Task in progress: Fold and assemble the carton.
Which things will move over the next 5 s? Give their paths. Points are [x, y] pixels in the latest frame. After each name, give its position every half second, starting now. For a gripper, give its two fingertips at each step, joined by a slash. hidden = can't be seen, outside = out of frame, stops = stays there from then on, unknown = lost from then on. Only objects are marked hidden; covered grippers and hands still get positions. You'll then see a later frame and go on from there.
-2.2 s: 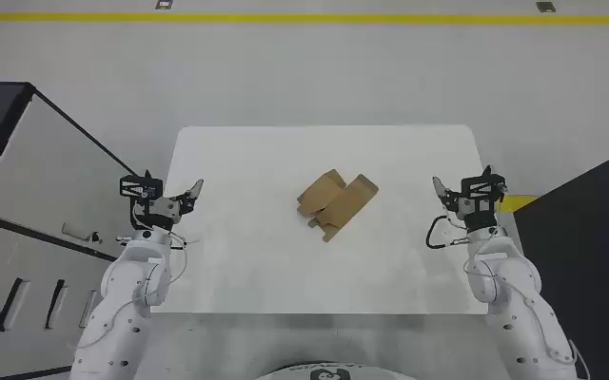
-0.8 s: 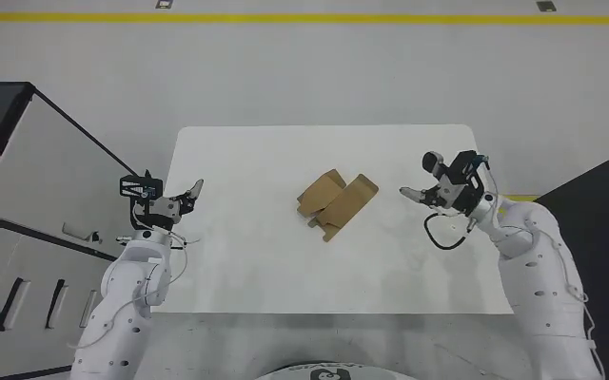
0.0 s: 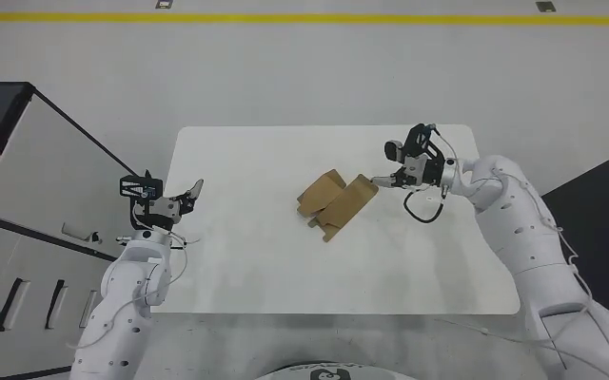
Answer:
right gripper: [372, 180]/[388, 148] [364, 182]/[371, 161] [357, 183]/[363, 165] [349, 183]/[356, 170] [354, 184]/[363, 172] [360, 184]/[370, 173] [359, 189]/[370, 177] [354, 194]/[366, 179] [349, 197]/[362, 179] [343, 200]/[355, 181] [340, 200]/[351, 183]

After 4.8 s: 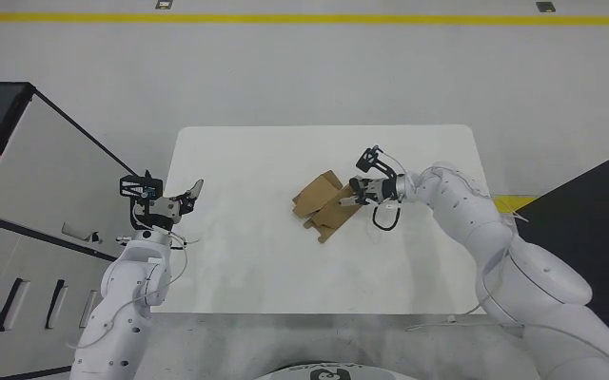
brown cardboard carton: [330, 204] [330, 204] [330, 204] [330, 204] [336, 201] [339, 197] [341, 191] [348, 191] [346, 197] stops
left gripper: [202, 180]/[147, 171] [202, 180]/[147, 171] [202, 180]/[147, 171] [202, 180]/[147, 171] [202, 180]/[147, 171] [202, 180]/[147, 171] [202, 180]/[147, 171] [202, 180]/[147, 171] [224, 192]/[174, 175] [249, 207]/[206, 185] [264, 217]/[229, 200]
right gripper: [340, 201]/[351, 182] [340, 198]/[350, 184] [341, 195]/[348, 186] [343, 192]/[349, 187] [350, 188]/[356, 183] [355, 184]/[361, 179] [358, 180]/[365, 173] [366, 179]/[373, 173] [367, 183]/[376, 174] stops

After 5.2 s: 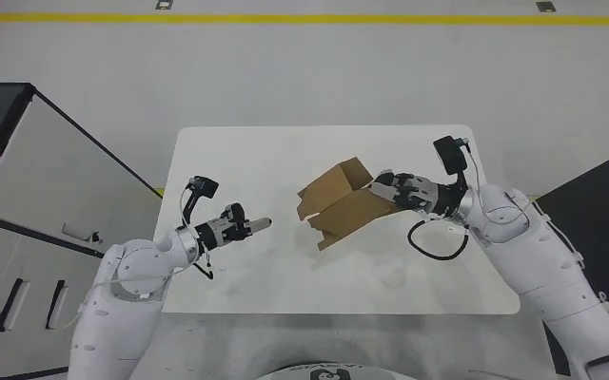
brown cardboard carton: [348, 201] [349, 202] [350, 202] [350, 202] [350, 202] [350, 202] [349, 203] [351, 206] [344, 214] [335, 220] [332, 220]
left gripper: [270, 221]/[238, 206] [286, 224]/[266, 222] [289, 221]/[277, 235] [293, 216]/[287, 236] [294, 205]/[299, 235] [297, 198]/[309, 233] [304, 202]/[314, 229] [312, 211]/[313, 224] [310, 215]/[310, 225] [308, 218]/[307, 226] [307, 221]/[306, 229]
right gripper: [369, 187]/[379, 177] [370, 188]/[380, 178] [371, 188]/[381, 178] [371, 188]/[381, 178] [371, 188]/[381, 178] [371, 188]/[381, 178] [371, 188]/[381, 178] [371, 188]/[381, 178] [375, 195]/[377, 175] [380, 202]/[374, 172] [389, 199]/[374, 176]

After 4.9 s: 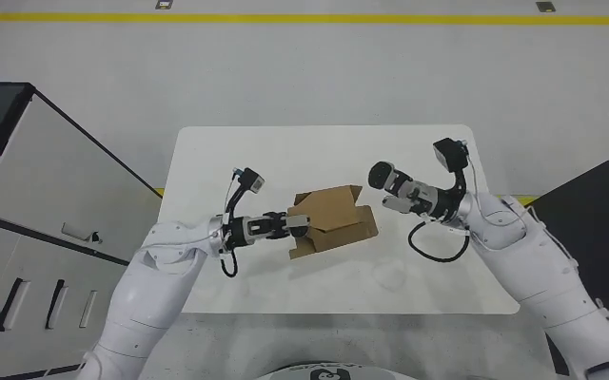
brown cardboard carton: [332, 219] [331, 222] [337, 222] [334, 218] [334, 217] [339, 224] [341, 229] [345, 228] [348, 227] [349, 226] [362, 217]
left gripper: [308, 220]/[307, 228] [304, 224]/[302, 232] [311, 228]/[309, 235] [310, 222]/[308, 229] [310, 221]/[308, 228] [314, 227]/[312, 234] [317, 230]/[314, 238] [318, 232]/[315, 239] [319, 234]/[316, 241] [311, 231]/[313, 236] [283, 218]/[296, 215]
right gripper: [383, 200]/[372, 174] [411, 191]/[383, 185] [397, 202]/[374, 203] [396, 203]/[370, 207] [395, 201]/[369, 204] [379, 208]/[364, 209] [367, 216]/[366, 216] [359, 220]/[364, 221] [355, 222]/[362, 224] [360, 217]/[366, 219] [380, 207]/[384, 210]

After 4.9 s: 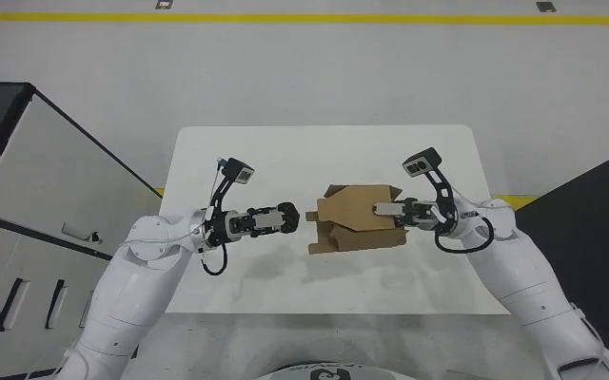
brown cardboard carton: [358, 218] [381, 212] [398, 205] [388, 202] [378, 199] [371, 197] [368, 198] [364, 200] [362, 202] [367, 201] [367, 200]
left gripper: [284, 218]/[297, 217] [280, 214]/[293, 210] [280, 209]/[291, 205] [289, 202]/[292, 203] [299, 194]/[294, 201] [307, 195]/[298, 202] [315, 206]/[307, 207] [316, 206]/[310, 206] [316, 202]/[311, 202] [316, 195]/[303, 192] [325, 198]/[299, 180]
right gripper: [374, 208]/[379, 211] [404, 201]/[407, 205] [425, 194]/[427, 200] [412, 191]/[414, 197] [400, 187]/[402, 194] [390, 187]/[393, 193] [383, 190]/[387, 196] [382, 197]/[386, 202] [382, 203]/[386, 207] [384, 196]/[388, 202] [383, 190]/[386, 197]

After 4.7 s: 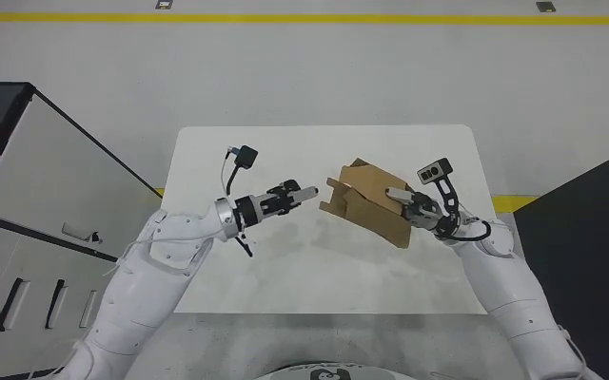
left gripper: [317, 191]/[297, 187] [331, 203]/[301, 176] [342, 217]/[308, 171] [345, 221]/[321, 179] [343, 209]/[331, 185] [343, 205]/[332, 183] [347, 205]/[337, 185] [349, 203]/[339, 184] [349, 201]/[344, 186] [351, 203]/[348, 191] [354, 209]/[351, 197]
right gripper: [386, 192]/[389, 198] [382, 190]/[384, 196] [377, 189]/[380, 196] [375, 192]/[379, 199] [375, 193]/[379, 199] [376, 188]/[379, 195] [377, 183]/[380, 189] [377, 181]/[380, 187] stops

